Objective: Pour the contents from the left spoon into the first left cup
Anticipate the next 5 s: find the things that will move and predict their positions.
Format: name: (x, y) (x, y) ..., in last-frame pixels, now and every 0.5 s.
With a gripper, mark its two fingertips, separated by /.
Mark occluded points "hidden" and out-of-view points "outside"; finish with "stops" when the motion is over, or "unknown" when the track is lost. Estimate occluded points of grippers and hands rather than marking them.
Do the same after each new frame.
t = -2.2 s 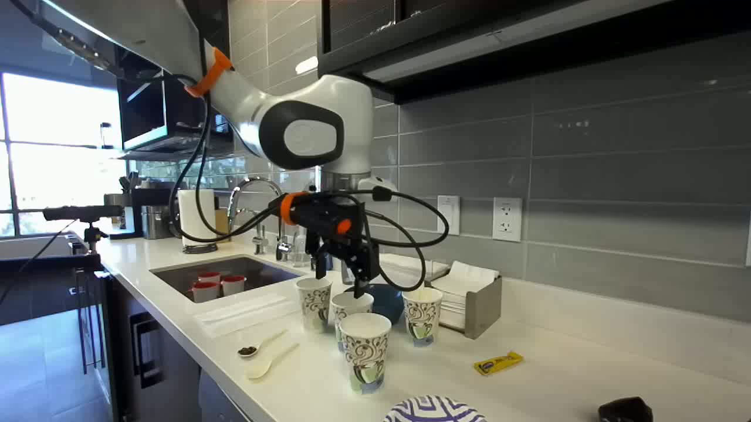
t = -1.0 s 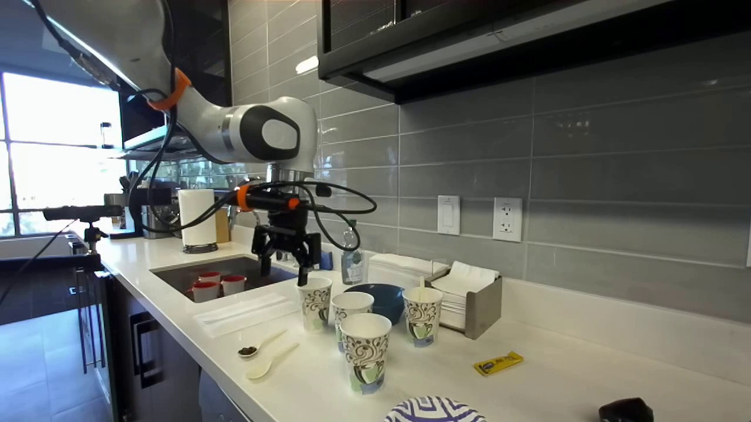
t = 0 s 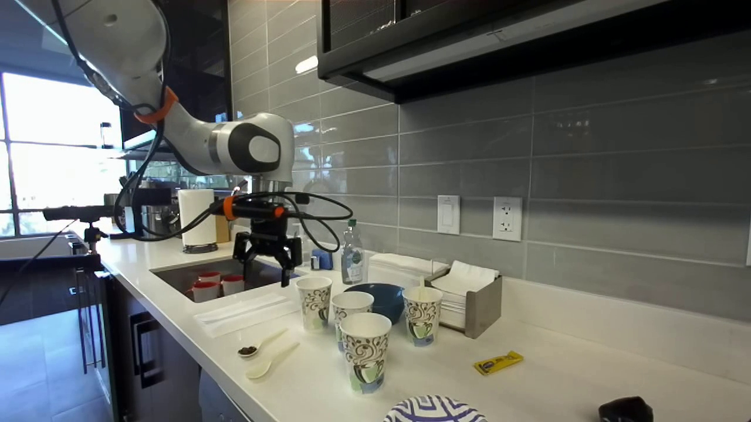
white plastic spoon: (261, 345) (261, 345) (261, 345) (261, 345) (261, 345) (261, 345) (262, 346) (263, 345) (261, 342) (256, 328) (257, 305)
dark coffee beans: (248, 351) (248, 351) (248, 351) (248, 351) (248, 351) (250, 351) (252, 352) (253, 353) (252, 350) (246, 334) (246, 311)
gripper: (285, 286)/(250, 280) (280, 297)/(246, 295) (280, 300)/(246, 297) (281, 323)/(248, 317) (282, 334)/(249, 326) (281, 340)/(254, 333) (276, 341)/(265, 338) (273, 340)/(269, 339) (273, 339)/(268, 338) (266, 327)/(261, 326) (264, 304)/(259, 303)

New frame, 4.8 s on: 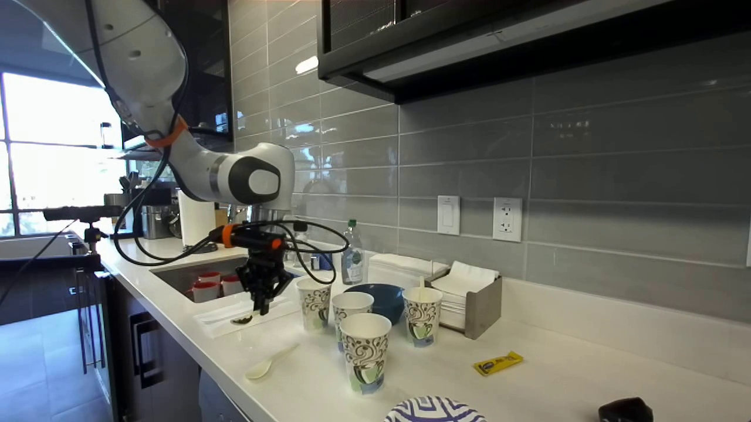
white plastic spoon: (253, 314) (264, 293) (277, 273) (290, 255) (301, 261) (308, 263) (310, 267) (313, 270) (314, 272) (310, 268) (307, 264)
dark coffee beans: (242, 320) (254, 298) (268, 277) (283, 258) (297, 264) (304, 266) (307, 271) (310, 276) (311, 279) (309, 276) (307, 272)
gripper: (264, 314)/(259, 313) (264, 292)/(260, 291) (276, 269)/(271, 269) (296, 255)/(292, 255) (309, 260)/(304, 260) (315, 260)/(311, 259) (318, 266)/(314, 265) (319, 266)/(315, 266) (320, 263)/(315, 264) (316, 259)/(312, 259) (311, 252)/(307, 253)

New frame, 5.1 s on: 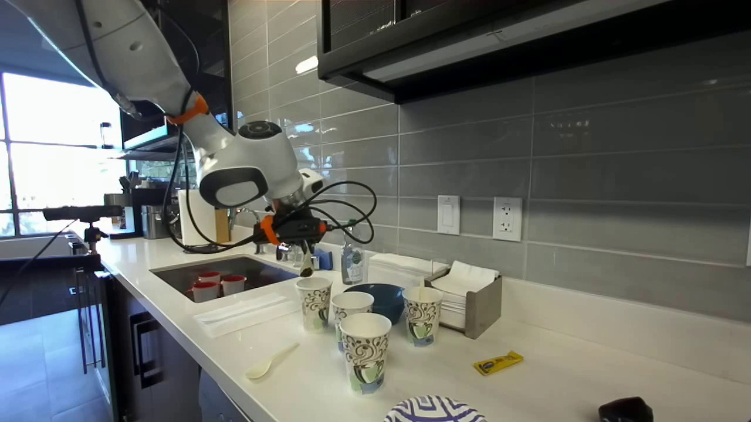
gripper: (311, 251)/(306, 252) (313, 245)/(308, 246) (317, 241)/(313, 242) (317, 242)/(313, 243) (317, 244)/(313, 245) (316, 244)/(311, 245) (314, 247)/(309, 248) (311, 246)/(306, 247) (307, 243)/(303, 244) (305, 240)/(300, 241) (305, 236)/(300, 237)

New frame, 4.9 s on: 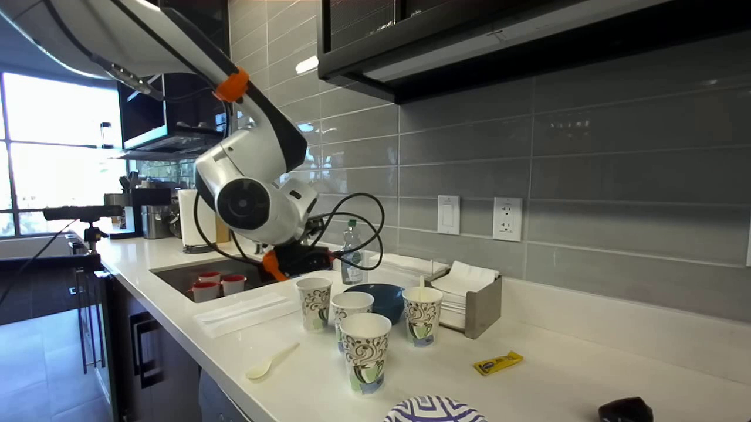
white plastic spoon: (312, 261) (312, 261) (308, 259) (297, 254) (286, 263) (272, 292) (258, 322) (251, 321) (245, 310) (246, 316) (249, 327)
gripper: (305, 237)/(300, 238) (304, 235)/(299, 236) (301, 230)/(297, 231) (301, 225)/(296, 226) (287, 241)/(282, 241) (269, 283)/(264, 282) (268, 313)/(263, 311) (264, 298)/(259, 296) (254, 291)/(249, 290) (261, 315)/(256, 313) (261, 324)/(257, 322)

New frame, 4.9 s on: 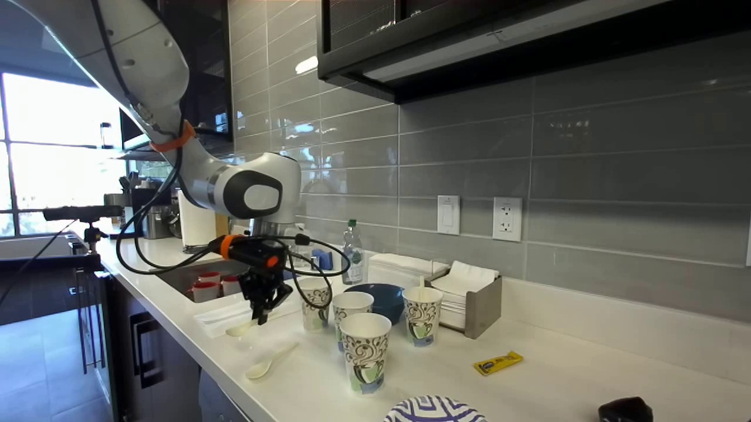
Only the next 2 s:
white plastic spoon: (249, 326) (251, 334) (248, 346) stops
gripper: (261, 323)/(257, 321) (263, 330)/(259, 328) (264, 337)/(258, 335) (273, 337)/(251, 327) (265, 309)/(234, 300)

